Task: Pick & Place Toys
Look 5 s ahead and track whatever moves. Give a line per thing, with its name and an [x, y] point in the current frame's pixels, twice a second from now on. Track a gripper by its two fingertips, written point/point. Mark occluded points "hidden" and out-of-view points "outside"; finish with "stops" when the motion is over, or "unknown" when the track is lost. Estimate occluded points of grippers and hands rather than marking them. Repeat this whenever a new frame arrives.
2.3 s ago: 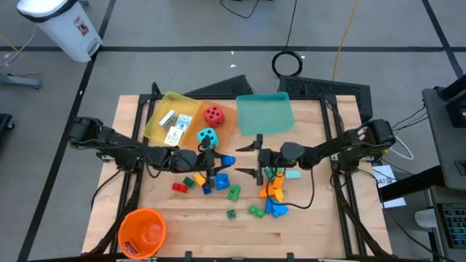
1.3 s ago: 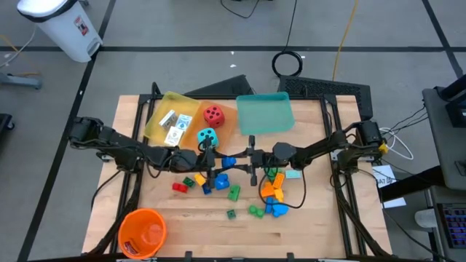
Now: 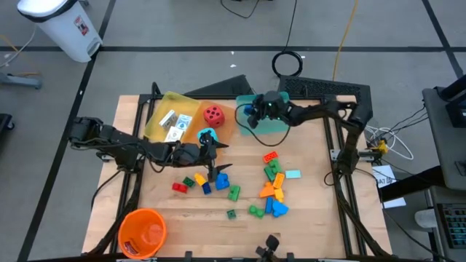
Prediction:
red toy block: [180, 187] [180, 187] [180, 187] [185, 186] [192, 184] [200, 182] [215, 170] [224, 166] [233, 163] stops
robot's left gripper: [229, 147]/[232, 164] [223, 151]/[225, 169] [184, 172]/[183, 189] [179, 181]/[177, 197] [180, 185]/[179, 191] [196, 185]/[196, 191] [218, 169]/[219, 175] [230, 162]/[231, 168] [230, 159]/[231, 166] stops
robot's right gripper: [246, 108]/[248, 105] [248, 117]/[254, 107] [254, 137]/[257, 124] [255, 146]/[257, 134] [257, 148]/[258, 136] [256, 151]/[257, 139] [255, 160]/[255, 148] [248, 170]/[247, 156] [237, 171]/[236, 156] [235, 166]/[235, 154] [236, 162]/[236, 158]

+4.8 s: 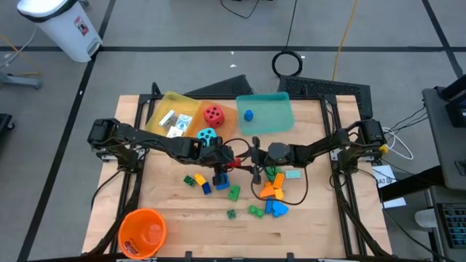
red toy block: [234, 163] [240, 156] [256, 130] [261, 111] [263, 115] [266, 119] stops
dark green toy block: [189, 180] [189, 180] [189, 180] [189, 180] [189, 180] [189, 180] [189, 180] [191, 180] [200, 177] [208, 175] [217, 169]
robot's left gripper: [231, 160]/[231, 167] [227, 152]/[229, 165] [208, 146]/[209, 159] [198, 145]/[199, 157] [199, 146]/[200, 157] [199, 145]/[200, 156] [196, 169]/[193, 181] [193, 176]/[190, 188] [193, 178]/[191, 186] [206, 177]/[205, 184] [227, 160]/[228, 168]
robot's right gripper: [235, 164]/[235, 157] [243, 159]/[243, 154] [258, 131]/[261, 127] [261, 114]/[264, 111] [261, 114]/[266, 110] [258, 113]/[266, 103] [254, 133]/[259, 119] [253, 135]/[258, 121] [254, 136]/[259, 123] [252, 145]/[255, 131] [240, 157]/[242, 141]

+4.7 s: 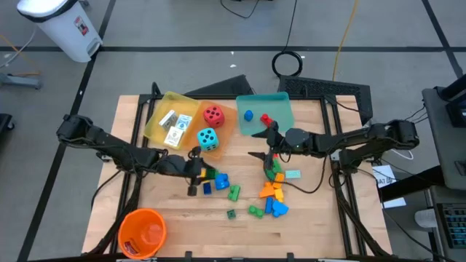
dark green toy block: [212, 174] [221, 166] [226, 161] [226, 160] [227, 159] [238, 146] [257, 119] [276, 115] [285, 117] hidden [285, 121]
robot's left gripper: [217, 169]/[216, 177] [230, 159]/[231, 166] [231, 157]/[232, 164] [231, 157]/[231, 165] [231, 155]/[232, 168] [230, 154]/[232, 168] [230, 154]/[232, 168] [230, 154]/[232, 168] [230, 153]/[232, 167] [229, 162]/[229, 176] [204, 177]/[203, 190]
robot's right gripper: [248, 151]/[251, 136] [236, 165]/[236, 149] [228, 165]/[228, 150] [229, 161]/[228, 155] [229, 160]/[229, 155] [241, 146]/[242, 142] [257, 117]/[259, 114] [274, 111]/[277, 109] [274, 112]/[282, 107] [263, 123]/[271, 112] [264, 129]/[269, 117]

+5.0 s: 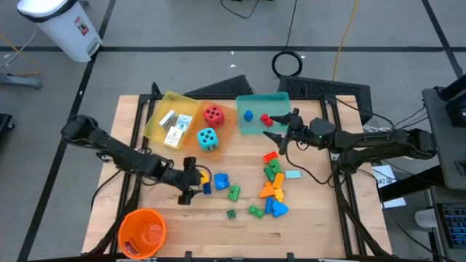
yellow toy block: [204, 176] [205, 178] [204, 194] [204, 193] [205, 192] [214, 188] [228, 184] [240, 181] [241, 177] [242, 172] [243, 165]
dark blue sloped block: [207, 188] [207, 188] [209, 199] [209, 199] [210, 199] [212, 200] stops
robot's left gripper: [204, 177]/[203, 190] [205, 159]/[208, 172] [203, 173]/[206, 186] [204, 185]/[201, 199] [206, 185]/[204, 198] [208, 187]/[207, 193] [232, 181]/[233, 186] [242, 182]/[243, 187] [242, 179]/[243, 185] [242, 176]/[243, 184] [235, 162]/[235, 170]
robot's right gripper: [264, 129]/[269, 117] [264, 133]/[268, 121] [263, 141]/[266, 127] [264, 140]/[267, 126] [264, 140]/[267, 126] [263, 141]/[266, 127] [256, 175]/[254, 159] [240, 186]/[238, 173] [240, 188]/[238, 178] [241, 183]/[240, 180] [247, 167]/[247, 163]

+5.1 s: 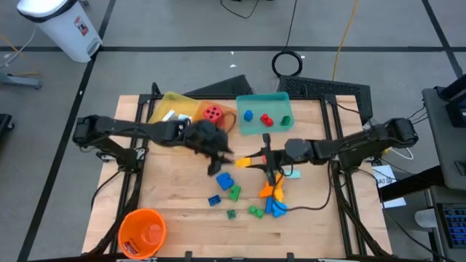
yellow toy block: [243, 162] [250, 137] [268, 111] [272, 115] [276, 118] stops
pale turquoise toy block: [293, 174] [293, 174] [293, 174] [293, 174] [293, 174] [293, 174] [292, 174] [285, 168] [274, 158] [266, 149] [261, 142]
robot's left gripper: [234, 155]/[235, 163] [224, 134]/[225, 142] [206, 122]/[208, 129] [206, 118]/[208, 124] [206, 117]/[208, 124] [207, 119]/[209, 126] [209, 126]/[211, 139] [210, 130]/[212, 143] [211, 134]/[213, 146] [238, 138]/[242, 151] [253, 138]/[258, 150]
robot's right gripper: [246, 163]/[246, 160] [252, 138]/[252, 136] [268, 112]/[270, 109] [276, 107]/[280, 104] [267, 126]/[274, 114] [287, 168]/[288, 154] [296, 178]/[296, 166] [294, 177]/[294, 172] [280, 165]/[280, 161] [264, 144]/[264, 141] [260, 145]/[261, 142]

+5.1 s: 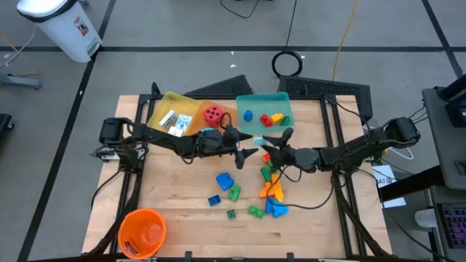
pale turquoise toy block: [261, 141] [267, 116] [272, 113] [275, 110] stops
dark blue sloped block: [214, 200] [214, 200] [214, 200] [214, 200] [214, 200] [215, 200] [215, 198] [218, 196] [231, 177] [238, 160] [240, 152]
robot's left gripper: [253, 136]/[258, 149] [236, 129]/[240, 144] [222, 126]/[226, 139] [225, 156]/[224, 171] [215, 190]/[213, 205] [214, 192]/[215, 205] [214, 188]/[216, 202] [215, 195]/[216, 199] [232, 178]/[232, 182] [239, 148]/[240, 152] [240, 148]/[240, 152]
robot's right gripper: [261, 141]/[262, 138] [268, 117]/[270, 114] [274, 116]/[279, 110] [268, 121]/[275, 111] [267, 125]/[272, 115] [265, 123]/[270, 112] [265, 122]/[270, 111] [265, 122]/[270, 111] [263, 126]/[268, 115] [254, 154]/[254, 141] [244, 155]/[244, 142]

